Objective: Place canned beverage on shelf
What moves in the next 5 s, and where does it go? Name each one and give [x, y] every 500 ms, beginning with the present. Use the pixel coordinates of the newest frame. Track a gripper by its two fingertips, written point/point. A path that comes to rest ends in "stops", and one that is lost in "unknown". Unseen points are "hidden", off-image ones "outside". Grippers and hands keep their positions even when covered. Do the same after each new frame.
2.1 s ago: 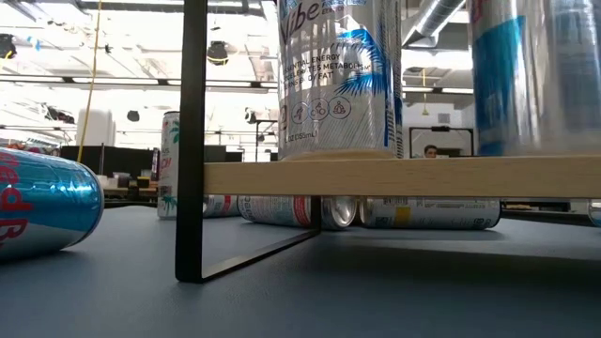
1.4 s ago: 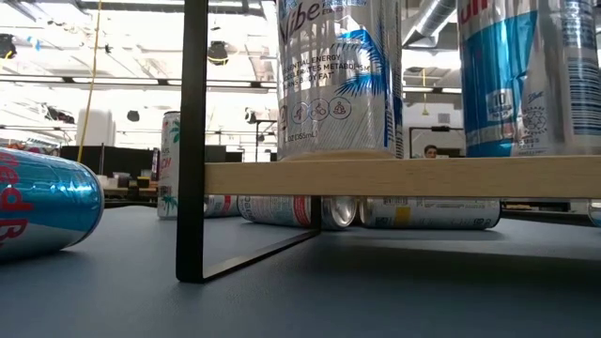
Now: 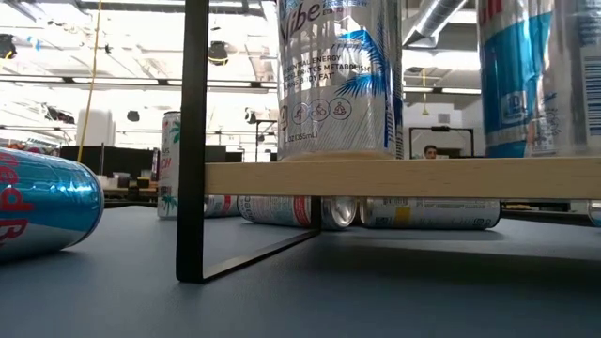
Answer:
blue and silver Red Bull can: [545, 58] [562, 58] [572, 58] [573, 58] [568, 57] [566, 47] [584, 23] hidden hidden hidden [556, 17]
robot's right gripper: outside/[501, 0] outside outside outside [544, 47]/[566, 71] [516, 64]/[533, 74] outside outside outside outside outside

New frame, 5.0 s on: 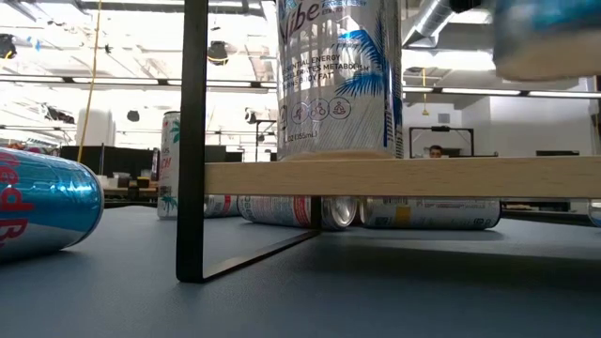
blue and silver Red Bull can: [556, 17] [564, 24] [567, 32] [545, 41] [523, 51] [518, 54] [525, 54] [529, 54] stops
robot's left gripper: outside outside outside outside outside outside outside outside outside [103, 20]/outside [132, 5]/outside
robot's right gripper: outside outside outside outside/[486, 26] outside/[439, 50] outside/[442, 45] outside/[456, 53] outside/[547, 48] [561, 94]/[532, 118] [588, 152]/outside outside

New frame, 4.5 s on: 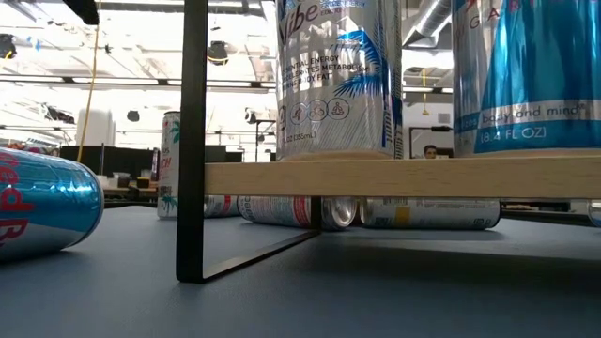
blue and silver Red Bull can: [597, 208] [598, 208] [599, 208] [599, 208] hidden [460, 39] hidden hidden hidden hidden [455, 49]
robot's left gripper: [103, 20]/outside [132, 5]/outside [141, 5]/outside [147, 5]/outside [156, 3]/outside [163, 2]/outside [174, 3]/outside [178, 3]/outside [179, 3]/outside [183, 1]/outside [187, 2]/outside
robot's right gripper: [588, 152]/outside outside outside outside [494, 105]/[508, 118] [480, 44]/[484, 60] [481, 99]/[487, 111] [492, 104]/[497, 119] [491, 93]/[495, 110] [503, 76]/[505, 95] [483, 97]/[479, 111]

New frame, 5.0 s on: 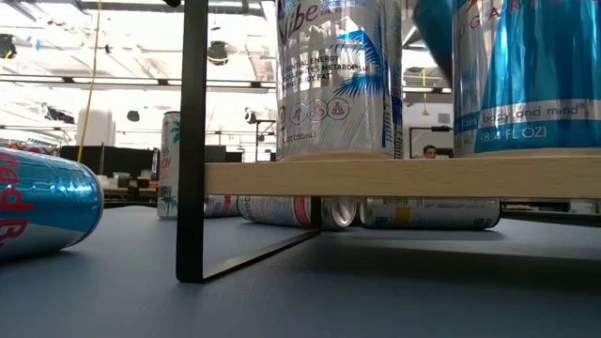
blue and silver Red Bull can: [455, 49] [442, 75] [432, 106] [434, 137] stops
silver Vibe can with blue palm print: [339, 56] [339, 56] [333, 55] [316, 52] stops
robot's right gripper: [483, 97]/[479, 111] [479, 98]/[479, 117] [464, 128]/[463, 146] [512, 78]/[496, 109] [487, 27]/[474, 81] [442, 56]/[426, 96] [416, 92]/[409, 123] [415, 108]/[409, 134] [416, 119]/[409, 145] [450, 136]/[437, 155] [472, 114]/[460, 135]

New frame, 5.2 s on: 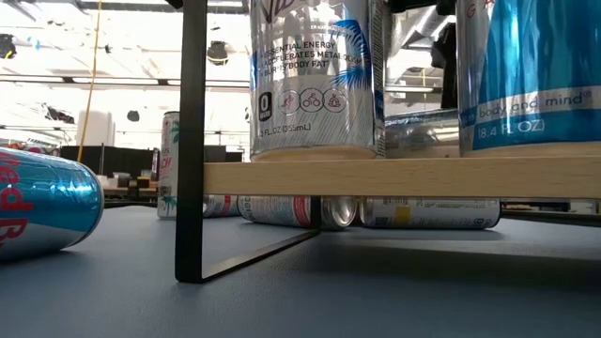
blue and silver Red Bull can: [436, 139] [439, 139] [457, 142] [457, 140] hidden [471, 23] [460, 45] [458, 51] [464, 51] [441, 99] hidden
robot's left gripper: [189, 3]/outside [190, 2]/outside [190, 2]/outside [190, 2]/outside [194, 0]/outside outside outside outside outside outside outside
robot's right gripper: [461, 109]/[450, 131] [464, 118]/[453, 142] [467, 146]/[459, 162] [467, 157]/[462, 160] outside/[473, 6] [494, 1]/[496, 24] [473, 51]/[476, 68] [476, 50]/[479, 66] [474, 37]/[481, 58] [430, 90]/[446, 97] [450, 146]/[467, 152]

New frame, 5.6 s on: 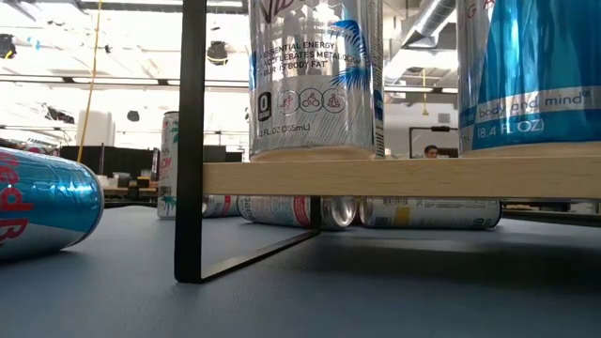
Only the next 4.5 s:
white can with yellow patch: [430, 205] [436, 206] [444, 207] [453, 208] stops
robot's right gripper: [468, 173]/[488, 175] [468, 199]/[495, 198] [485, 223]/[513, 219] [490, 190]/[515, 189] [493, 127]/[512, 132] [479, 133]/[499, 133] [475, 141]/[496, 142] [468, 137]/[489, 140] [473, 155]/[492, 152] [477, 147]/[494, 146]

